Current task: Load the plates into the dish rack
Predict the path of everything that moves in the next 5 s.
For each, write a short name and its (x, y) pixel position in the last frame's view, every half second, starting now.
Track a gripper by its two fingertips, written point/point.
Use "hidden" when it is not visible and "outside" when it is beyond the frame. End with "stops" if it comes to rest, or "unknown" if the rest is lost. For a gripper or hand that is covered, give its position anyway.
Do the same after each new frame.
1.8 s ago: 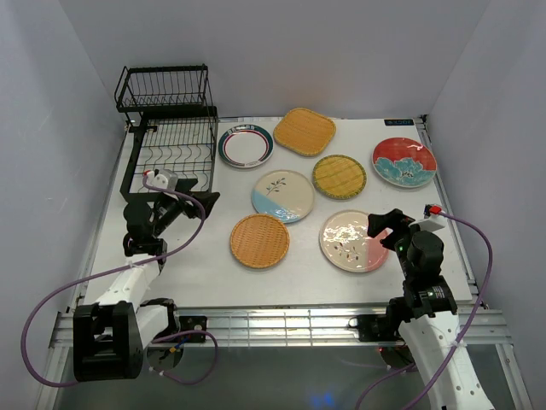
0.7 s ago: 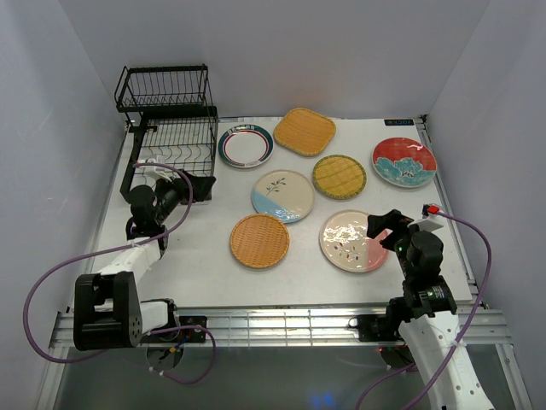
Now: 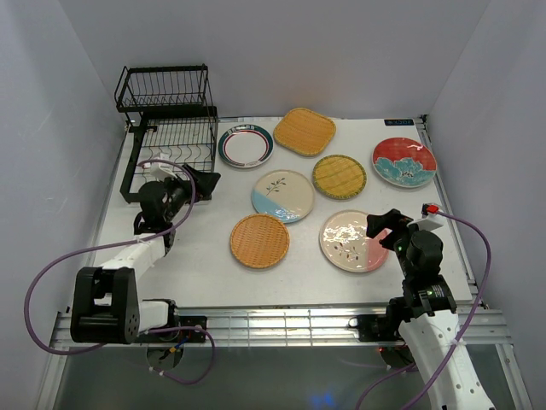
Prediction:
white plate with green and red rim: (246, 146) (246, 146) (246, 146) (246, 146) (246, 146) (246, 146) (246, 146) (246, 146) (248, 145) (253, 142) (256, 142)
robot's left gripper: (203, 180)/(219, 174) (213, 175)/(226, 164) (229, 166)/(244, 152) (237, 176)/(249, 158) (241, 174)/(252, 155) (239, 172)/(248, 155) (236, 173)/(249, 157) (241, 173)/(255, 160) (241, 169)/(252, 160) (244, 166)/(248, 162) (245, 165)/(248, 162)

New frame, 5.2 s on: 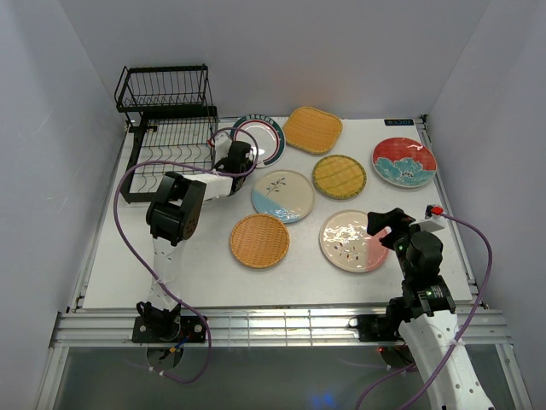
robot's left gripper: (246, 165)/(249, 162) (245, 164)/(248, 162) (246, 160)/(248, 159) (246, 155)/(248, 153) (243, 155)/(245, 154) (240, 154)/(242, 153) (240, 151)/(242, 150) (239, 146)/(241, 146) (238, 139)/(240, 139) (238, 139)/(240, 139) (234, 144)/(236, 144)

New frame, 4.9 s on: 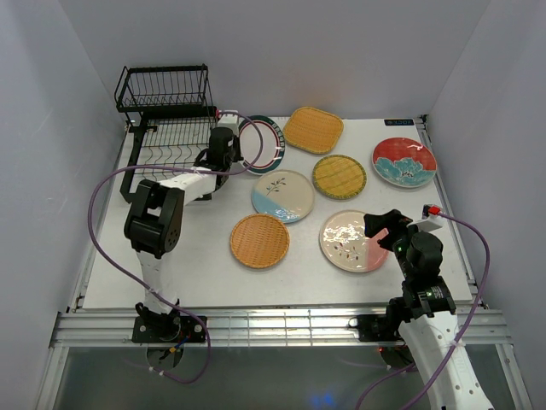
white plate with green and red rim: (261, 145) (259, 145) (256, 147) (247, 155) (243, 157) (240, 155) stops
robot's left gripper: (235, 145)/(237, 145) (235, 142)/(237, 142) (235, 139)/(237, 139) (232, 134)/(233, 134) (231, 135)/(232, 136) (228, 131)/(230, 132) stops
robot's right gripper: (366, 215)/(387, 224) (365, 214)/(386, 223) (361, 214)/(381, 222) (359, 214)/(379, 222) (342, 219)/(360, 219) (298, 219)/(318, 209) (246, 212)/(265, 193) (217, 191)/(238, 171) (219, 186)/(238, 171) (222, 184)/(230, 178) (228, 179)/(228, 178)

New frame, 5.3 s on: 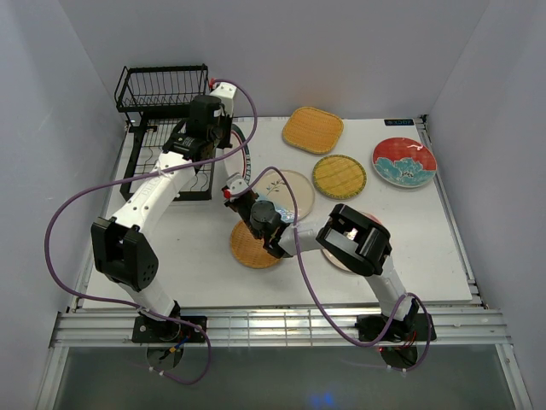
white plate with green and red rim: (236, 156) (238, 161) (242, 167) (248, 172) (251, 175) (250, 173) (249, 171) (248, 166) stops
robot's left gripper: (226, 133)/(227, 133) (224, 128)/(242, 133) (219, 124)/(245, 131) (222, 132)/(248, 140) (228, 140)/(250, 147) (228, 141)/(253, 149) (225, 133)/(251, 141) (230, 135)/(250, 140) (232, 136)/(248, 141) (236, 142)/(246, 145) (231, 140)/(250, 145)
robot's right gripper: (228, 179)/(229, 178) (230, 182)/(231, 182) (233, 184)/(233, 184) (239, 192)/(239, 191) (244, 197)/(244, 196) (244, 196)/(245, 196) (239, 190)/(240, 189) stops

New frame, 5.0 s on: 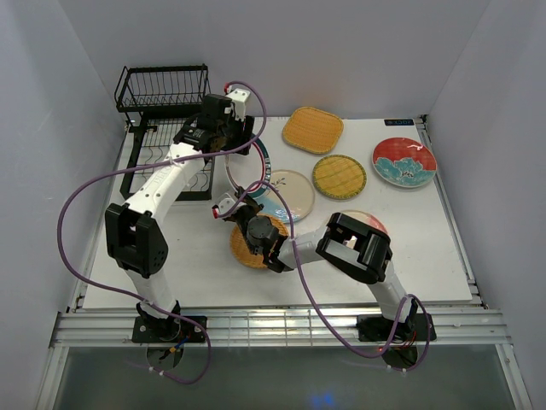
white plate with green and red rim: (248, 165) (250, 164) (251, 165) (250, 166) (249, 153) (244, 129) (216, 102) (169, 73) (118, 73) (111, 64) (101, 55)
robot's left gripper: (231, 140)/(250, 146) (237, 141)/(242, 142) (239, 142)/(239, 142) (239, 143)/(239, 143) (238, 135)/(238, 135) (229, 106)/(229, 106) (215, 85)/(215, 85) (137, 56)/(137, 56) (92, 57)/(92, 57) (83, 51)/(83, 51) (74, 44)/(74, 44)
robot's right gripper: (238, 187)/(238, 187) (239, 187)/(240, 186) (238, 187)/(241, 185) (228, 194)/(244, 182) (238, 220)/(255, 202) (251, 232)/(271, 212) (274, 229)/(297, 213) (268, 220)/(291, 206) (270, 210)/(302, 196) (285, 217)/(316, 205) (290, 220)/(321, 209)

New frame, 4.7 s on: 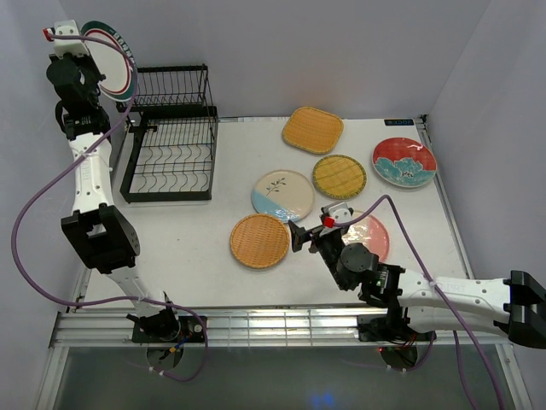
white plate with green and red rim: (108, 61) (100, 54) (107, 61) (114, 67) (120, 71) stops
robot's left gripper: (81, 50)/(81, 50) (79, 45)/(79, 45) (91, 53)/(91, 53) (99, 61)/(99, 61) (104, 64)/(104, 64) (104, 64)/(105, 64) (100, 64)/(109, 64) (94, 61)/(115, 61) (87, 57)/(115, 57) (82, 61)/(116, 61) (125, 119)/(156, 120)
robot's right gripper: (289, 220)/(320, 208) (290, 221)/(320, 209) (290, 222)/(320, 210) (289, 222)/(319, 210) (289, 222)/(318, 210) (288, 222)/(317, 209) (287, 223)/(316, 210) (286, 223)/(315, 210) (287, 223)/(315, 210) (286, 227)/(313, 213) (279, 232)/(305, 216)

